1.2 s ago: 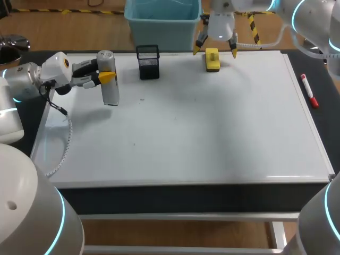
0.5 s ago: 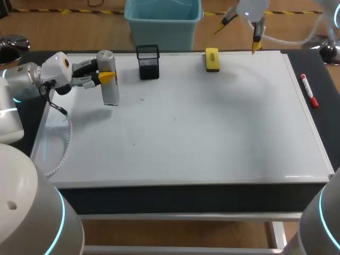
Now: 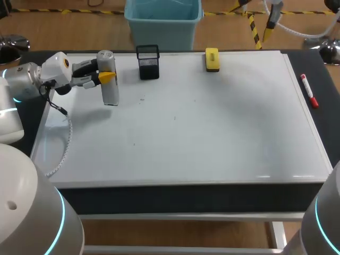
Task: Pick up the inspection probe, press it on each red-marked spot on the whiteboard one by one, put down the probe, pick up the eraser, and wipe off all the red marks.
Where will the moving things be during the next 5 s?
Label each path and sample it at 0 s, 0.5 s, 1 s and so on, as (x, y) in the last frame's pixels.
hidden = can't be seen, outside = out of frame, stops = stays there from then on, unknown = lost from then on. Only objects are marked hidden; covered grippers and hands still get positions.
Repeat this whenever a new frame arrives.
gray cylindrical inspection probe: (108, 78) (108, 78) (116, 62) (124, 46) (132, 32) (142, 29) (148, 29) (149, 35) (148, 40) (148, 43) (150, 46)
robot's left gripper: (110, 66) (110, 66) (111, 66) (123, 41) (134, 18) (146, 14) (150, 15) (152, 22) (149, 27) (151, 30) (152, 34)

